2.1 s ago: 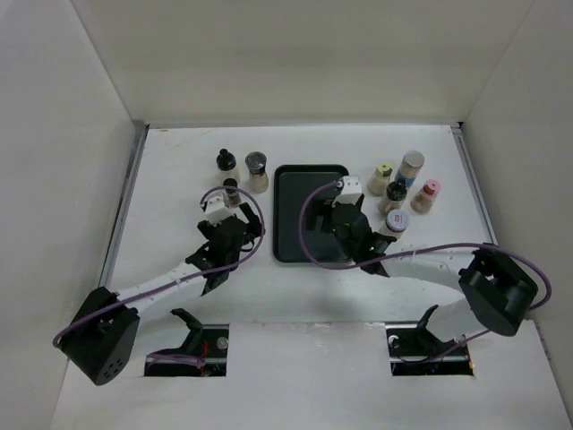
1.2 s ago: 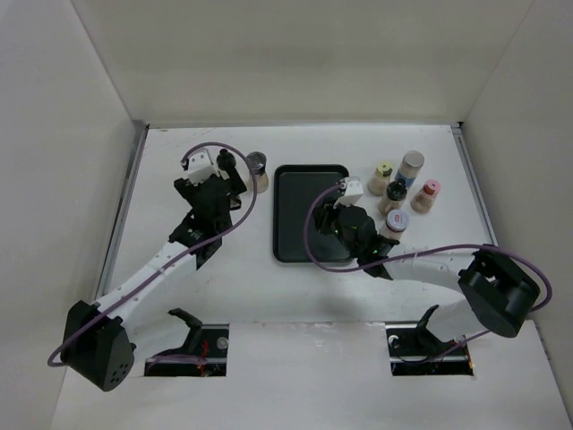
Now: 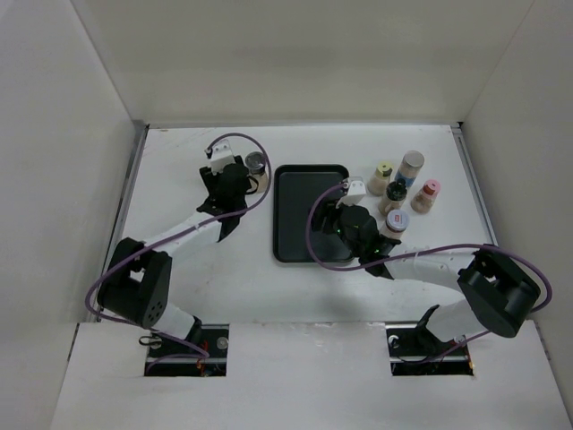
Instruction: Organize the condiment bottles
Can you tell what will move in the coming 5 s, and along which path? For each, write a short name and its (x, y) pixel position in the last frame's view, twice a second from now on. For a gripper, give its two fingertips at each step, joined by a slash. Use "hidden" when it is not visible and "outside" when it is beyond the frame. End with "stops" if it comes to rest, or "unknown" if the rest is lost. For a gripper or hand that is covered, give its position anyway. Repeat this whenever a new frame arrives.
grinder with clear grey cap: (257, 172) (257, 172) hidden hidden (257, 172) (257, 172) (257, 172) (257, 172) hidden hidden (290, 190)
left gripper: (212, 173)/(244, 168) (220, 180)/(244, 177) (235, 178)/(258, 175) (253, 174)/(276, 172) (274, 168)/(295, 168) (268, 151)/(307, 148) (245, 143)/(287, 135) (230, 148)/(270, 141) (237, 161)/(271, 159) (250, 169)/(282, 168) (273, 179)/(304, 179)
right gripper: (315, 229)/(322, 203) (314, 229)/(321, 203) (319, 228)/(329, 201) (325, 226)/(337, 198) (333, 222)/(347, 194) (334, 220)/(351, 193) stops

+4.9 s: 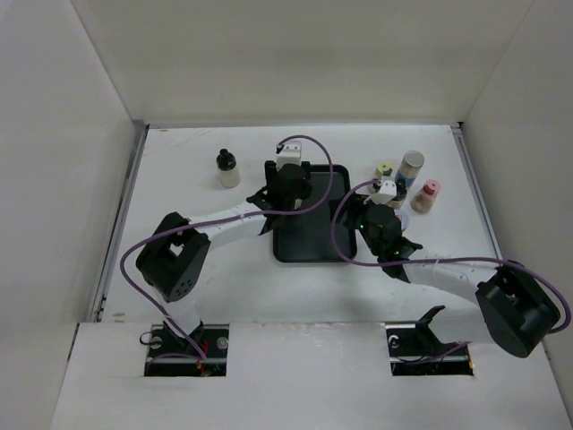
white bottle with black cap: (227, 168) (227, 168) (227, 168) (227, 168) hidden hidden hidden hidden (293, 211) stops
left gripper: (273, 178)/(304, 178) (272, 180)/(304, 181) (261, 166)/(304, 165) (221, 154)/(263, 144) (206, 152)/(244, 144) (214, 166)/(245, 161) (229, 190)/(261, 187) (269, 199)/(302, 201) (276, 199)/(306, 202) (236, 206)/(275, 198) (196, 225)/(234, 205)
right gripper: (332, 217)/(354, 193) (333, 217)/(354, 193) (332, 217)/(353, 193) (336, 218)/(356, 193) (332, 217)/(353, 193) (331, 217)/(352, 193) (331, 217)/(353, 193) (339, 216)/(356, 191) (341, 216)/(358, 191) (357, 213)/(376, 187) (376, 209)/(398, 183)

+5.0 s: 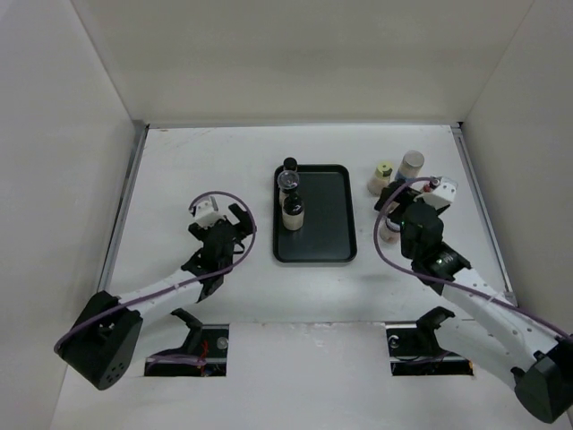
short jar with white lid: (394, 226) (394, 226) (392, 225) hidden (293, 237) stops
tan bottle with black cap: (393, 198) (393, 198) (393, 198) (393, 198) (393, 198) (393, 198) (393, 198) (378, 193) (356, 186) (333, 179) (333, 178)
right gripper: (377, 209)/(398, 183) (379, 221)/(413, 210) (376, 226)/(407, 224) (310, 242)/(319, 216) (288, 237)/(310, 226) (303, 219)/(340, 218) (364, 194)/(402, 202) (364, 186)/(397, 193) (343, 182)/(372, 186) (322, 177)/(347, 179) (337, 173)/(370, 178)

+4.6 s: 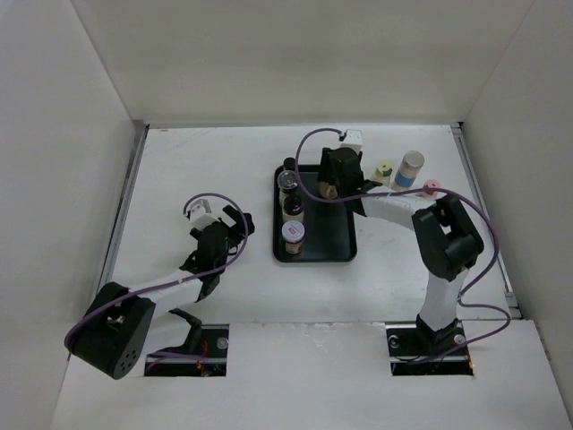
bottle with yellow cap: (380, 178) (380, 178) (380, 178) (368, 183) (353, 188) (339, 194) (337, 198) stops
bottle with pink cap: (425, 196) (425, 196) (425, 196) (425, 196) (425, 196) (425, 196) hidden hidden (423, 197) (403, 202) (349, 214)
right gripper: (321, 178)/(346, 180) (340, 172)/(374, 178) (360, 165)/(402, 176) (355, 173)/(390, 181) (342, 182)/(372, 188) (330, 192)/(354, 194) (363, 184)/(396, 194) (402, 174)/(443, 192) (410, 183)/(441, 198) (395, 194)/(419, 203) (341, 208)/(364, 213)

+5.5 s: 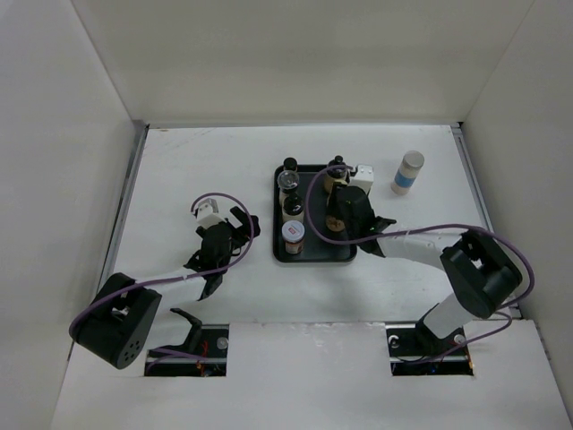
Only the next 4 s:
tall bottle with blue label: (407, 172) (407, 172) (407, 172) hidden hidden hidden hidden (338, 234) (338, 234)
right gripper: (328, 209)/(352, 212) (329, 205)/(355, 209) (332, 203)/(365, 208) (352, 192)/(389, 198) (371, 186)/(405, 192) (380, 189)/(411, 194) (362, 207)/(390, 211) (345, 225)/(370, 227) (326, 230)/(366, 235)

